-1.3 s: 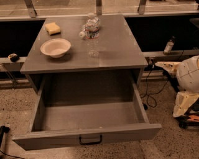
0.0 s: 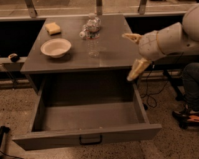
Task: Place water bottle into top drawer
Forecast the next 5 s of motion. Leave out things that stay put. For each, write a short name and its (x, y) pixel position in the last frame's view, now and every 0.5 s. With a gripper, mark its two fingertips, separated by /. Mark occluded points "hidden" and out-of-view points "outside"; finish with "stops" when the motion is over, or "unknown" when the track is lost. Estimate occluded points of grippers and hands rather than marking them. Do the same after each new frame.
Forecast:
clear water bottle with red-striped label: (93, 36) (93, 36) (93, 36) (91, 36) (86, 37) (85, 35) (92, 40) (99, 50) (99, 54) (101, 54) (105, 58)
robot gripper: (123, 36)/(128, 79) (114, 23)/(113, 62) (104, 18)/(99, 52) (93, 19)/(87, 45) (85, 25)/(79, 38) (85, 26)/(80, 38) (91, 29)/(87, 44) (97, 39)/(94, 56) (97, 43)/(95, 60) (100, 43)/(97, 61) (106, 48)/(102, 62)

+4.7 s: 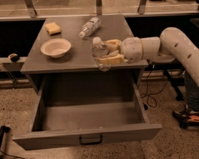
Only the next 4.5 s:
clear water bottle with red-striped label: (101, 54) (107, 60) (116, 68) (116, 73) (115, 82) (114, 94) (113, 99) (113, 99) (113, 102) (95, 96)
robot gripper: (101, 43)/(98, 61) (109, 50)/(104, 63) (119, 57)/(112, 69) (119, 62)/(112, 74) (117, 72)/(112, 83) (115, 84)/(112, 95) (114, 89)/(111, 101) (113, 89)/(111, 102) (112, 90)/(111, 106) (114, 85)/(117, 114)

